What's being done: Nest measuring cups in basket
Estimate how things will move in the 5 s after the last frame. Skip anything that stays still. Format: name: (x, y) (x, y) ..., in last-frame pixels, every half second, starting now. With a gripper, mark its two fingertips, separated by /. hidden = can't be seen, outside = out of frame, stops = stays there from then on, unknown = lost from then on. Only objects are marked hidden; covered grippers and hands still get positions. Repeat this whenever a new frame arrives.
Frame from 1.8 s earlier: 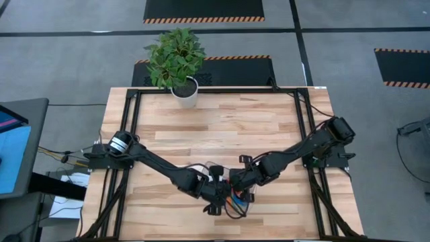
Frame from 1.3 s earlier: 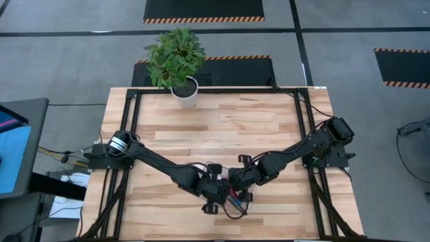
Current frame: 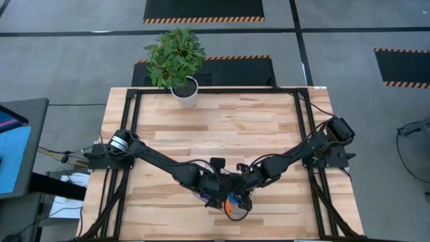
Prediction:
orange measuring cup: (227, 200) (226, 200) (227, 198) (226, 196) (224, 192) (223, 189) stops
robot's left gripper: (227, 181)/(227, 181) (222, 179)/(222, 179) (217, 179)/(217, 179) (196, 176)/(196, 176) (185, 174)/(185, 174) (174, 169)/(174, 169) (165, 167)/(165, 167) (197, 169)/(197, 169) (211, 180)/(211, 180) (212, 185)/(212, 186) (208, 180)/(207, 186)
robot's right gripper: (233, 193)/(233, 192) (235, 191)/(235, 191) (235, 188)/(235, 188) (227, 191)/(227, 191) (221, 183)/(221, 182) (219, 176)/(219, 175) (252, 171)/(253, 169) (262, 181)/(262, 181) (276, 183)/(277, 183) (289, 186)/(290, 185) (296, 191)/(297, 190)

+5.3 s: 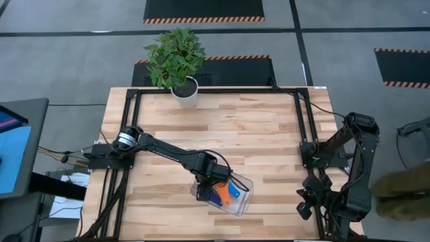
robot's left gripper: (207, 180)/(206, 187) (206, 182)/(205, 190) (205, 181)/(205, 188) (204, 182)/(205, 189) (210, 182)/(211, 189) (189, 179)/(190, 187) (172, 170)/(172, 179) (155, 161)/(158, 168) (163, 160)/(166, 167) stops
robot's right gripper: (296, 191)/(297, 190) (296, 191)/(297, 190) (296, 192)/(297, 191) (292, 192)/(293, 191) (282, 186)/(283, 185) (277, 184)/(277, 183) (230, 183)/(231, 181) (206, 189)/(206, 188) (207, 193)/(208, 193) (215, 193)/(215, 192) (227, 190)/(227, 190)

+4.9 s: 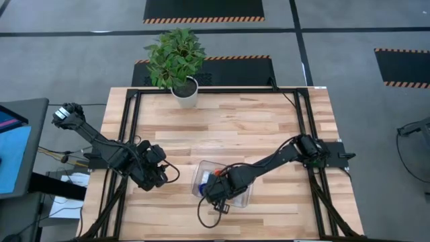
orange measuring cup: (222, 184) (222, 183) (222, 181) hidden hidden (226, 175) hidden hidden hidden hidden (228, 177)
robot's right gripper: (223, 192)/(223, 192) (223, 193)/(223, 193) (231, 190)/(231, 190) (231, 182)/(231, 181) (207, 186)/(207, 185) (208, 184)/(208, 183) (210, 188)/(209, 187) (212, 194)/(208, 193) (213, 192)/(206, 188) (211, 187)/(204, 180) (218, 193)/(211, 188)

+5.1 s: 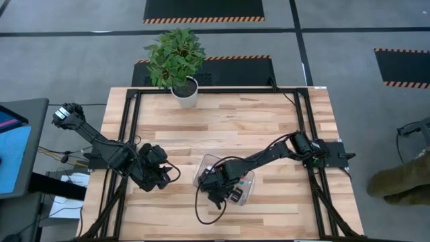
robot's right gripper: (221, 194)/(213, 189) (217, 193)/(209, 188) (219, 192)/(213, 188) (211, 186)/(207, 179) (210, 182)/(207, 175) (207, 181)/(205, 175) (206, 180)/(205, 174) (209, 179)/(208, 173) (209, 181)/(208, 175) (209, 182)/(208, 177) (209, 185)/(209, 178)

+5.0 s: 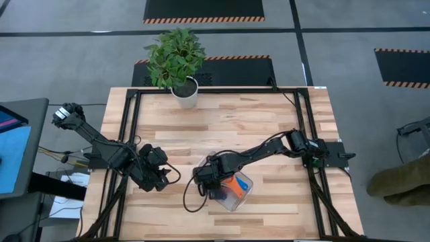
robot's right gripper: (209, 185)/(209, 178) (209, 183)/(209, 176) (210, 182)/(210, 176) (209, 177)/(209, 171) (209, 180)/(209, 174) (208, 179)/(209, 173) (209, 178)/(210, 172) (210, 176)/(211, 171) (208, 176)/(209, 170) (209, 179)/(210, 174) (211, 179)/(211, 174)

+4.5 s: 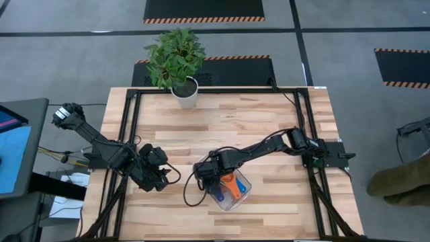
robot's right gripper: (209, 179)/(210, 174) (211, 179)/(211, 174) (211, 179)/(211, 175) (211, 178)/(211, 177) (211, 178)/(211, 171) (213, 185)/(211, 176) (211, 188)/(209, 181) (209, 187)/(207, 181) (210, 186)/(207, 178) (210, 187)/(207, 178) (209, 184)/(209, 183)

